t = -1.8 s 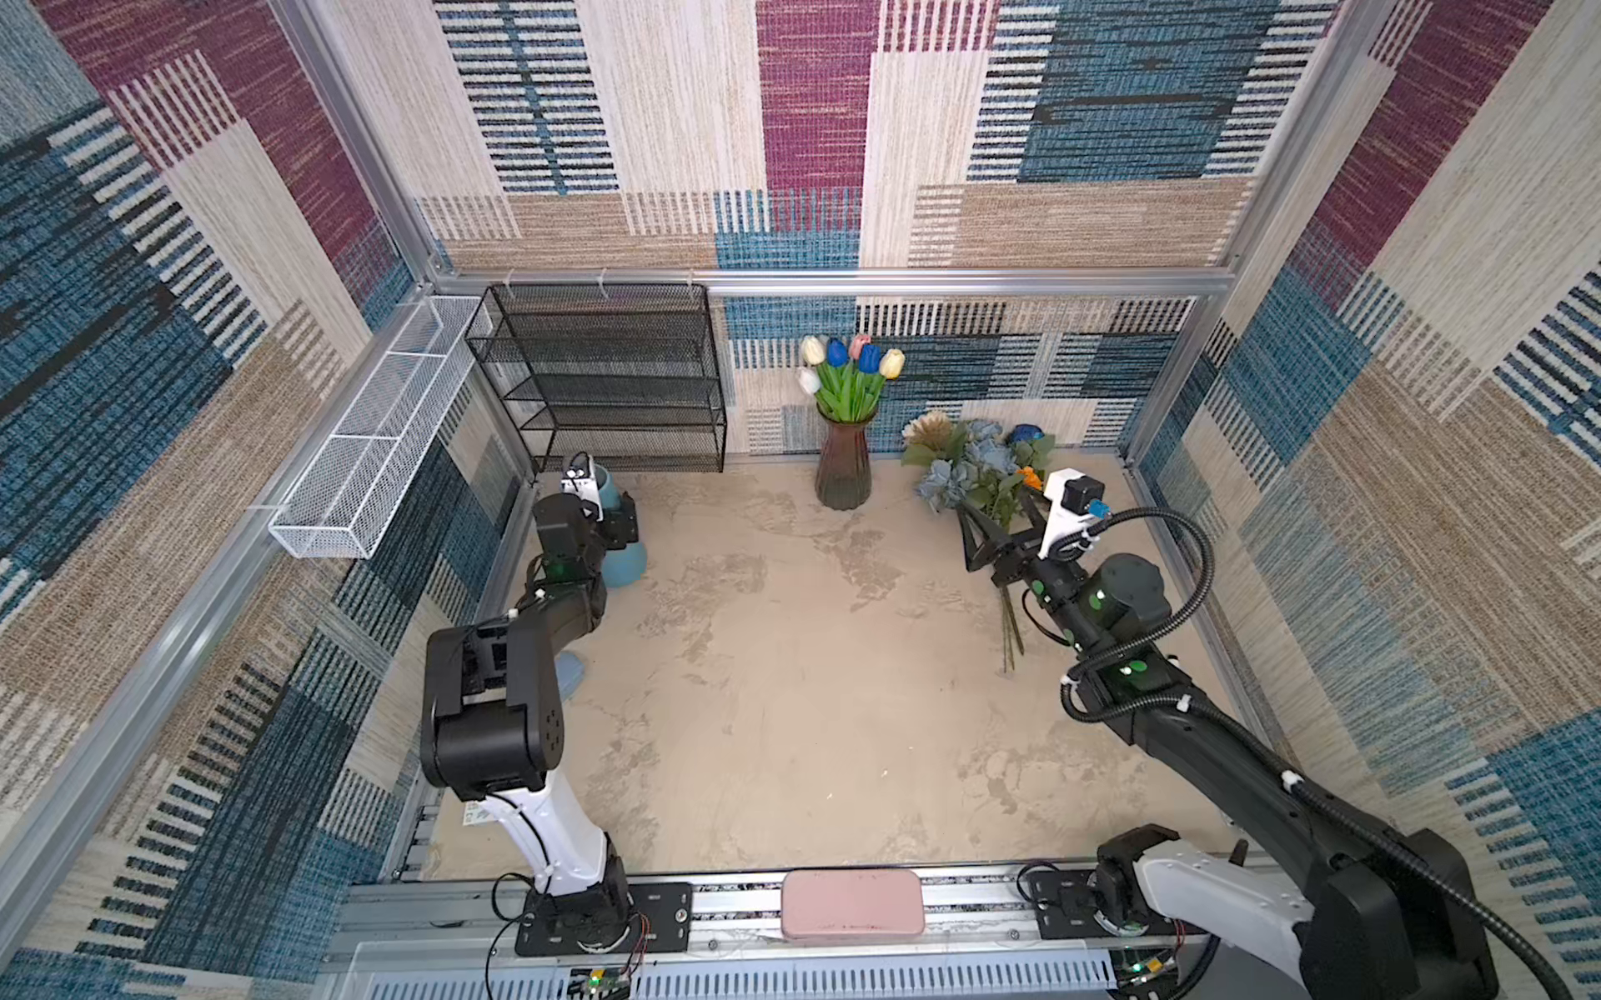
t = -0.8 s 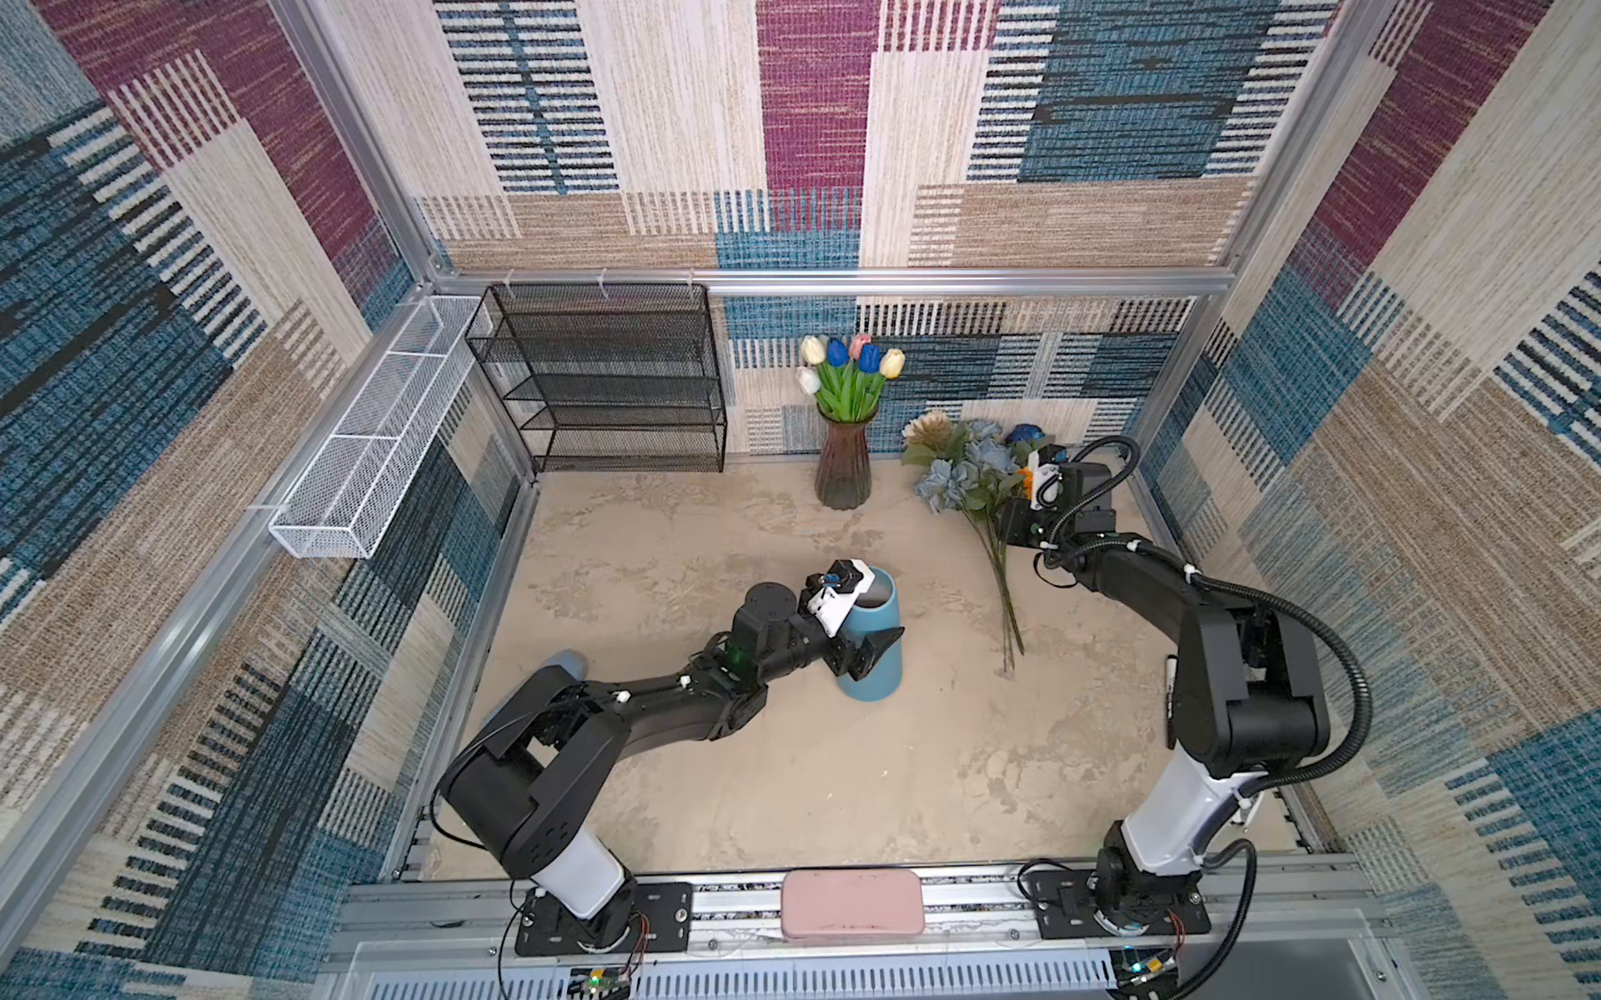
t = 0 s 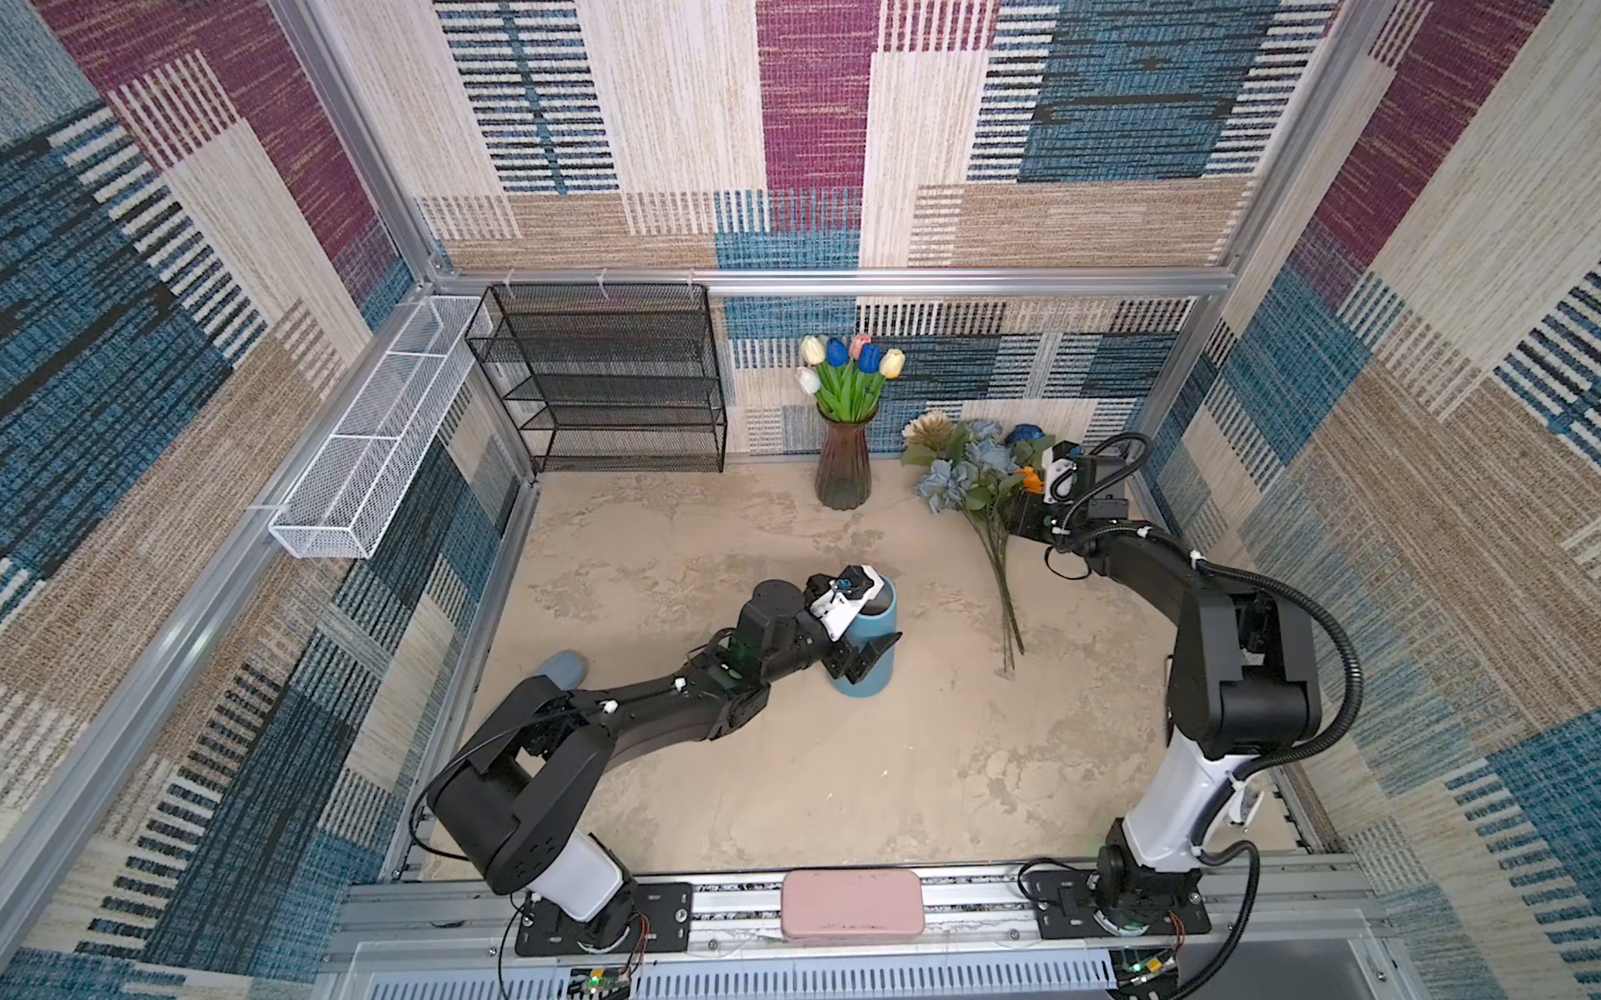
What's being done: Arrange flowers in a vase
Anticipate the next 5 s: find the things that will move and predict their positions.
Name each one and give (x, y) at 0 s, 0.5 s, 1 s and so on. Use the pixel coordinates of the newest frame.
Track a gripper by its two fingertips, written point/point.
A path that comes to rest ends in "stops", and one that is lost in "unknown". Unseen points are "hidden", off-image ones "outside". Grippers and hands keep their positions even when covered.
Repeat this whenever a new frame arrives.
blue ceramic vase: (863, 635) (845, 640) (838, 642) (836, 642) (836, 642) (833, 640) (833, 640) (833, 640) (831, 638) (823, 633) (790, 625)
cream sunflower: (956, 500) (956, 500) (956, 500) (956, 500) (946, 497) (938, 510) (938, 510) (938, 510) (941, 502) (947, 474) (960, 430)
robot's left gripper: (859, 586)/(896, 633) (841, 590)/(880, 637) (833, 592)/(875, 639) (828, 583)/(873, 630) (825, 580)/(870, 626) (818, 575)/(866, 619) (816, 575)/(864, 619) (814, 578)/(862, 621) (810, 570)/(860, 612) (768, 554)/(827, 587) (754, 547)/(815, 579)
robot's right gripper: (1000, 508)/(1027, 515) (1002, 519)/(1023, 528) (991, 527)/(1014, 534) (974, 536)/(979, 537) (976, 519)/(977, 519) (987, 481)/(992, 482) (947, 545)/(973, 547) (942, 541)/(977, 540) (947, 538)/(953, 537) (953, 523)/(955, 523) (969, 494)/(971, 493)

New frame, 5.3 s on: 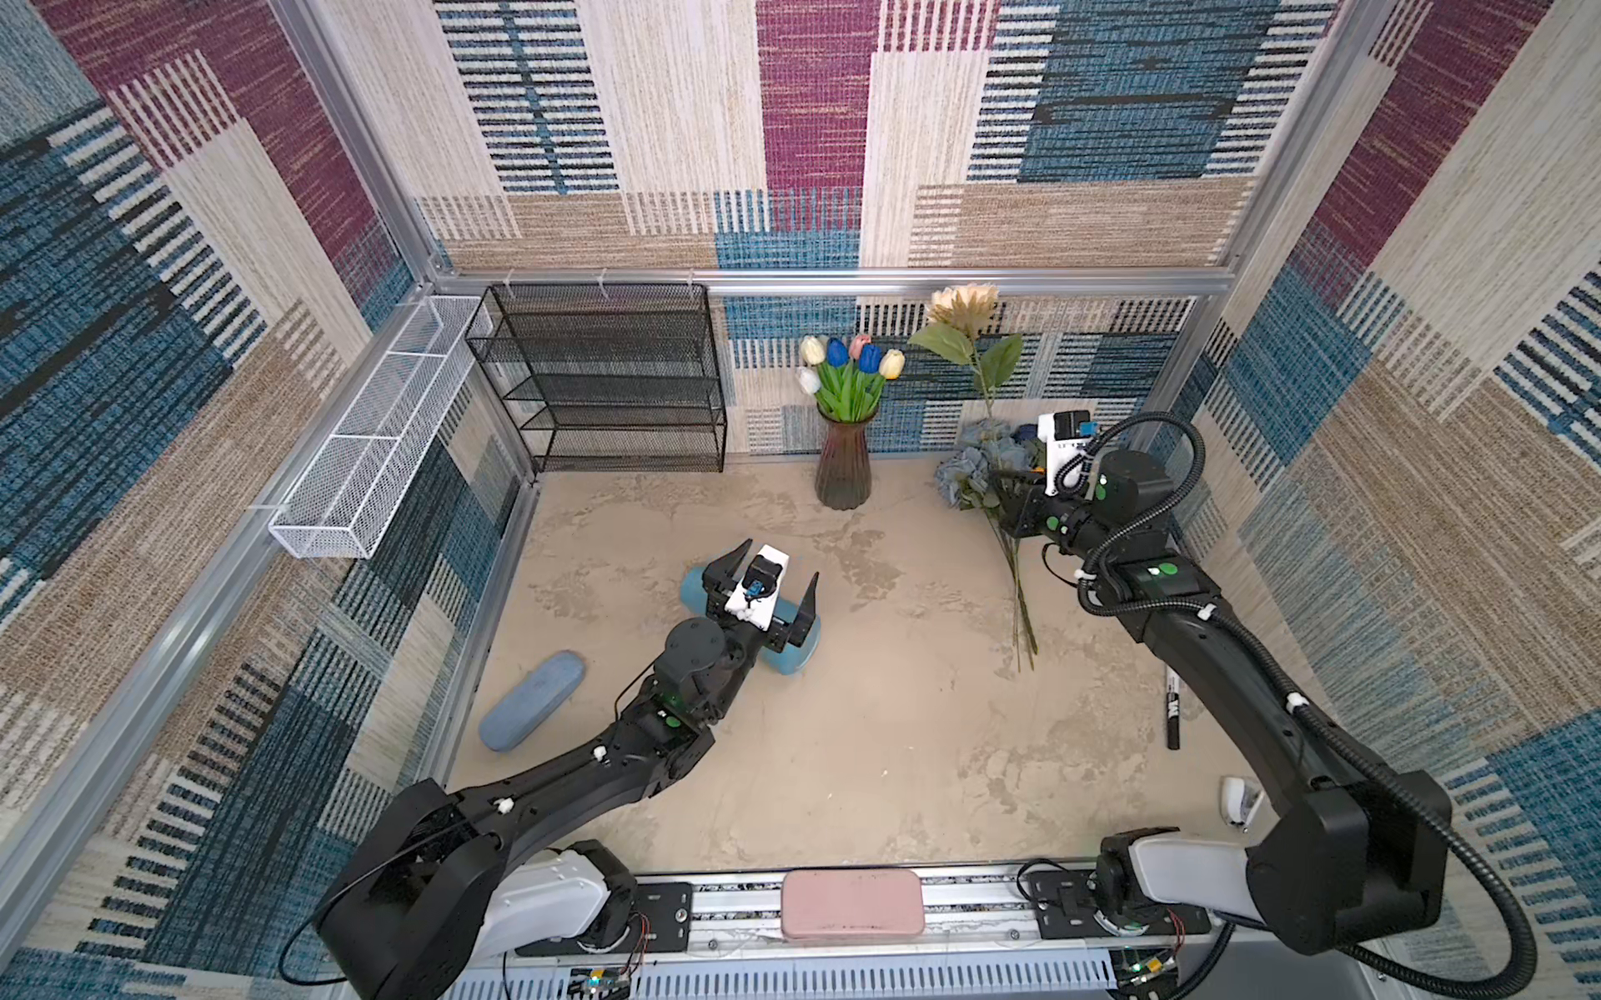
blue ceramic vase: (751, 618) (728, 623) (723, 630) (733, 625) (733, 620) (749, 585) (836, 607) (881, 605) (878, 610) (869, 606) (863, 605)
cream sunflower: (978, 400) (998, 370) (991, 392) (998, 387) (1007, 383) (1015, 374) (1031, 365) (1023, 367) (1013, 367) (998, 356) (944, 350)
robot's left gripper: (752, 543)/(815, 575) (658, 508)/(725, 507) (630, 638)/(687, 612) (681, 609)/(732, 582) (700, 613)/(741, 590) (704, 564)/(756, 550) (820, 558)/(870, 589) (872, 565)/(916, 604) (869, 571)/(913, 611) (843, 551)/(897, 598) (796, 569)/(855, 618)
robot's right gripper: (990, 475)/(992, 475) (997, 458)/(999, 458) (991, 478)/(993, 478) (999, 477)/(1002, 477) (1005, 476)/(1007, 475) (1013, 466)/(1015, 466) (1026, 466)/(1028, 466) (1019, 474)/(1021, 473) (1014, 476)/(1017, 475) (1009, 467)/(1011, 466) (906, 458)/(907, 456)

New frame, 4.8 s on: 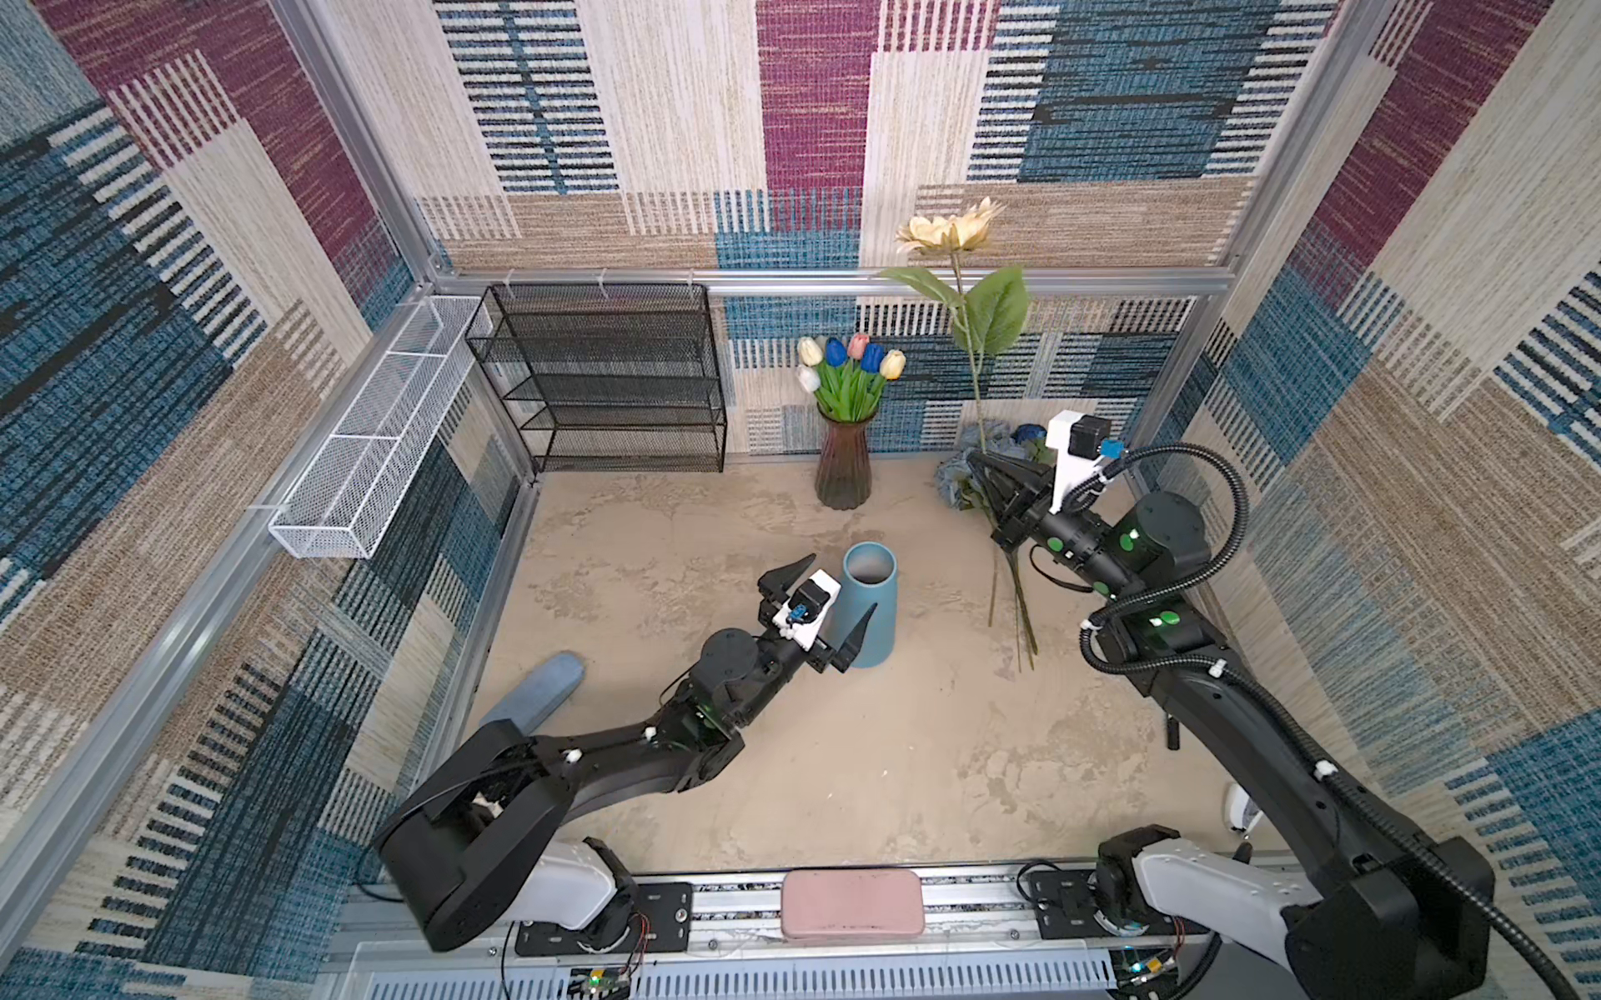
cream sunflower: (968, 345) (907, 358) (846, 371) (840, 418) (879, 463) (885, 455) (871, 446) (880, 447) (929, 455) stops
robot's left gripper: (816, 558)/(874, 605) (778, 591)/(836, 639) (777, 592)/(835, 638) (788, 573)/(847, 619) (779, 560)/(841, 603) (775, 561)/(837, 603) (772, 561)/(834, 603) (770, 560)/(832, 602) (762, 555)/(826, 597) (756, 562)/(821, 605) (762, 579)/(823, 622)
robot's right gripper: (968, 458)/(969, 456) (850, 434)/(851, 432) (845, 448)/(846, 446) (854, 513)/(865, 496) (874, 505)/(901, 471) (888, 497)/(918, 466) (846, 493)/(874, 461) (867, 517)/(897, 482) (966, 445)/(994, 436) (1050, 431)/(1075, 434) (1022, 533)/(1031, 536)

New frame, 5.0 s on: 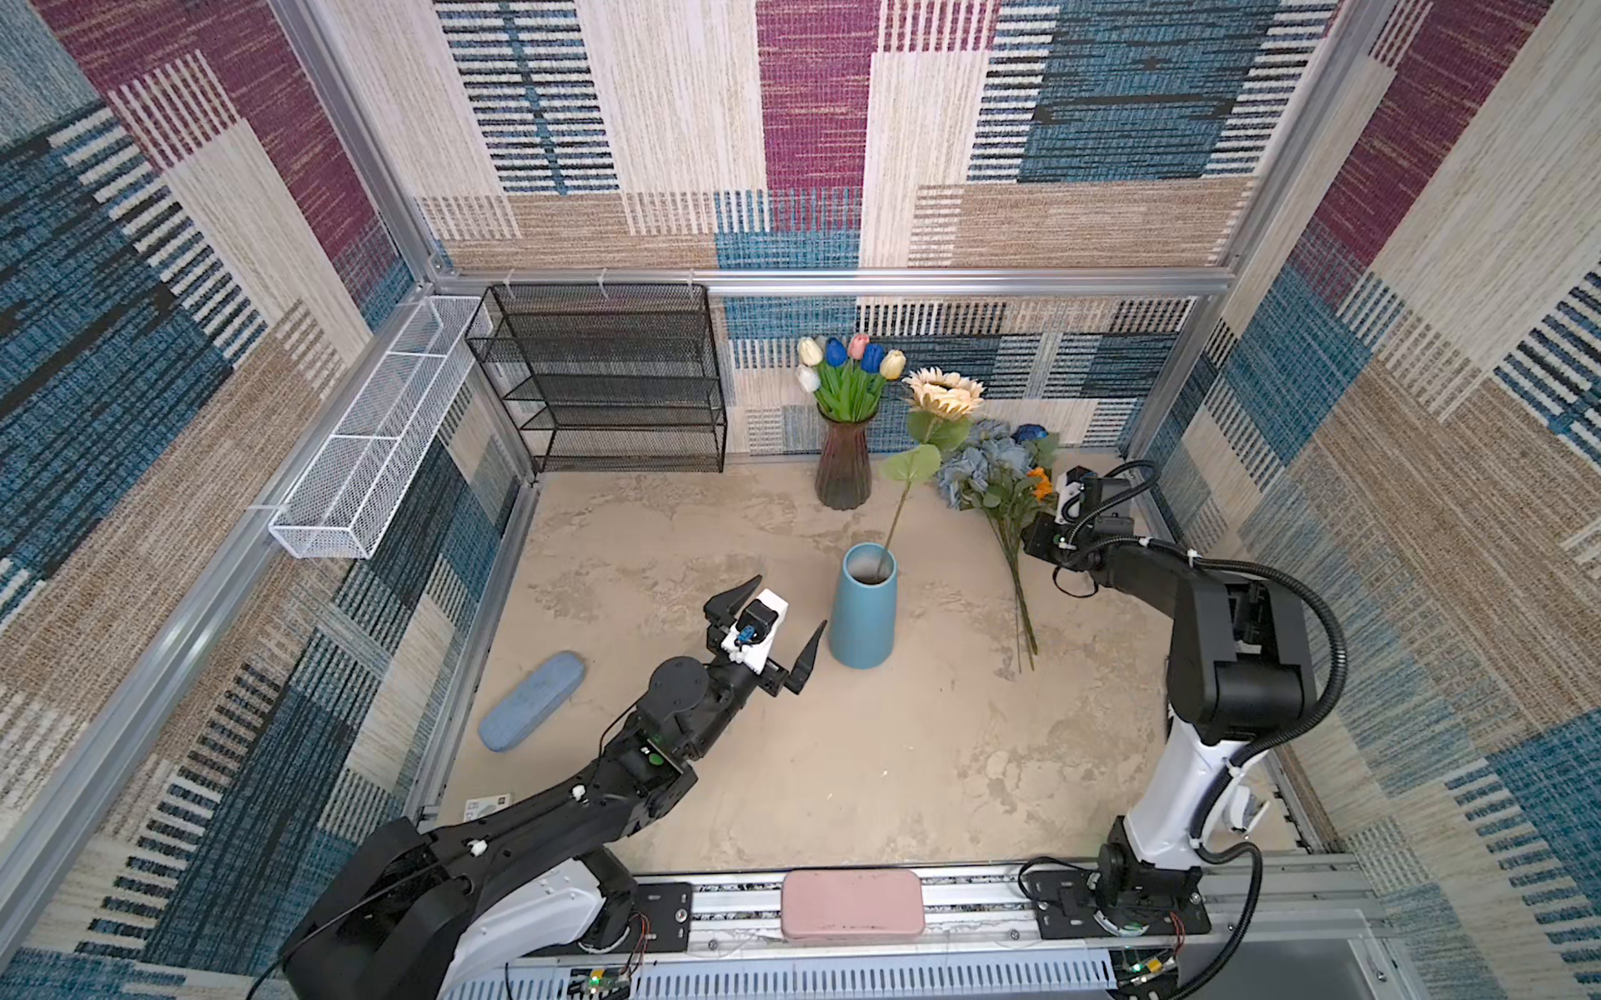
pale blue rose bouquet: (996, 505) (996, 505) (996, 505) (996, 505) (996, 505) (996, 505) (1006, 495) (976, 500) (986, 482) (993, 467) (976, 528)
bright blue rose: (1021, 497) (1021, 497) (1021, 497) (1021, 497) (1021, 497) (1021, 497) (1028, 497) (986, 497) (1003, 497) (991, 502) (991, 502)
orange flower: (1028, 545) (1028, 545) (1028, 545) (1028, 545) (1028, 545) (1028, 545) (1031, 545) (996, 545) (1018, 552) (1016, 560) (1017, 566)
robot's right gripper: (1022, 533)/(1031, 536) (1016, 546)/(1018, 546) (1040, 529)/(1042, 529) (1016, 554)/(1022, 556) (1024, 553)/(1024, 553) (1004, 552)/(1015, 556) (1013, 546)/(1014, 547) (994, 541)/(995, 541) (1000, 519)/(1001, 519) (1006, 512)/(1007, 512) (987, 590)/(991, 592)

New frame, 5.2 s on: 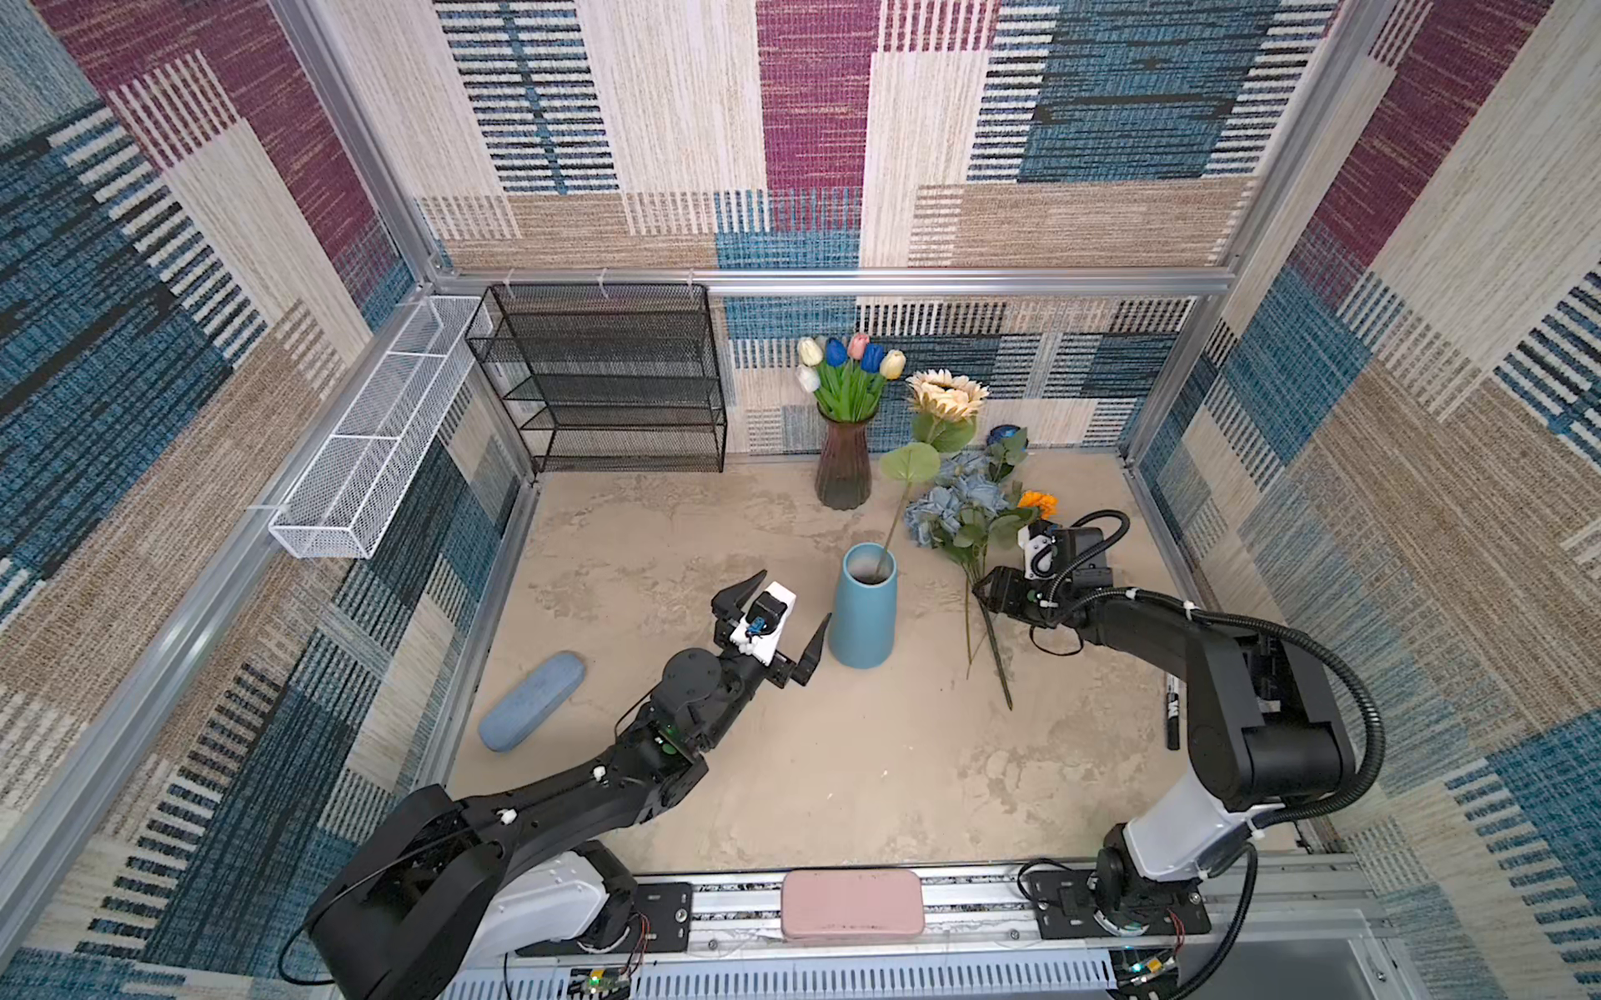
pale blue rose bouquet: (966, 545) (968, 543) (993, 497) (1122, 376) (1088, 354) (967, 378) (870, 407) (848, 437) (835, 491) (827, 500) (826, 508)
robot's right gripper: (974, 588)/(1002, 598) (969, 588)/(989, 592) (984, 561)/(986, 561) (1065, 459)/(1067, 459) (952, 491)/(953, 489) (874, 468)/(875, 466) (858, 492)/(859, 490) (853, 523)/(861, 514) (854, 537)/(870, 513) (879, 542)/(912, 502) (828, 547)/(853, 510)

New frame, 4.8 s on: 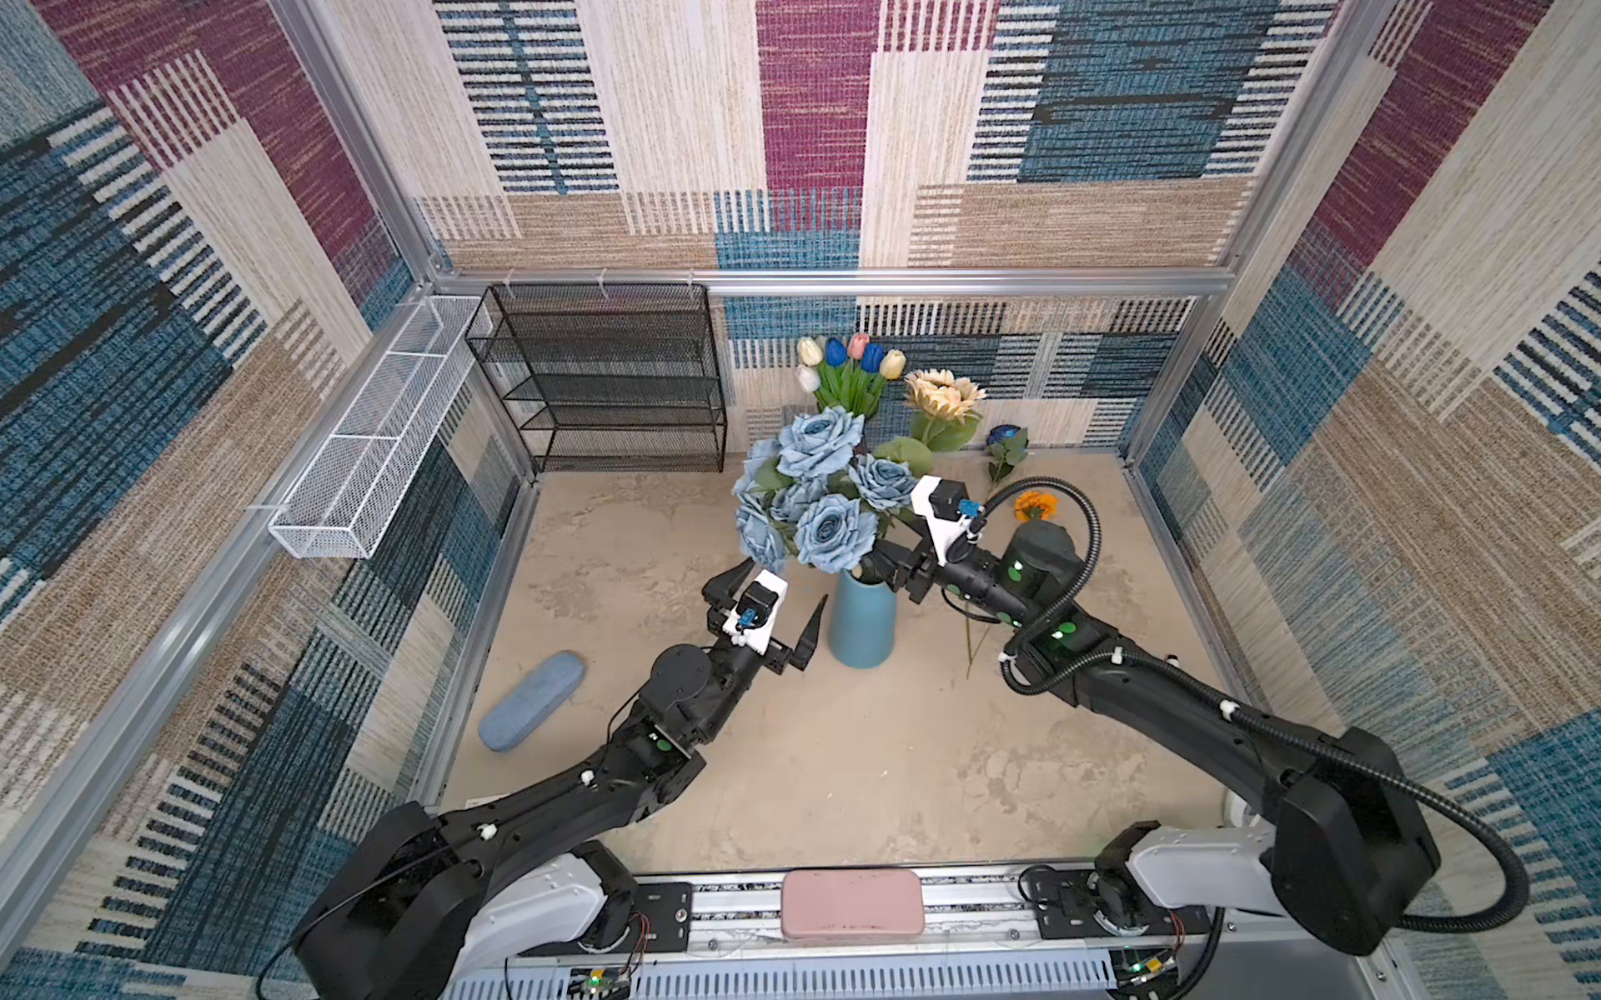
bright blue rose: (991, 502) (991, 502) (991, 502) (991, 502) (990, 504) (988, 507) (986, 510) (1016, 441) (1047, 372) (1063, 318) (1066, 284)
robot's left gripper: (759, 557)/(825, 597) (769, 547)/(831, 586) (778, 531)/(840, 568) (773, 535)/(836, 572) (770, 538)/(833, 574) stops
robot's right gripper: (852, 534)/(878, 501) (842, 572)/(874, 522) (879, 582)/(922, 532) (989, 481)/(1024, 479) (962, 520)/(985, 525) (971, 497)/(996, 505) (981, 499)/(983, 499) (1004, 443)/(1005, 444) (1060, 404)/(1061, 403) (1032, 379)/(1032, 377) (1016, 346)/(1016, 345)

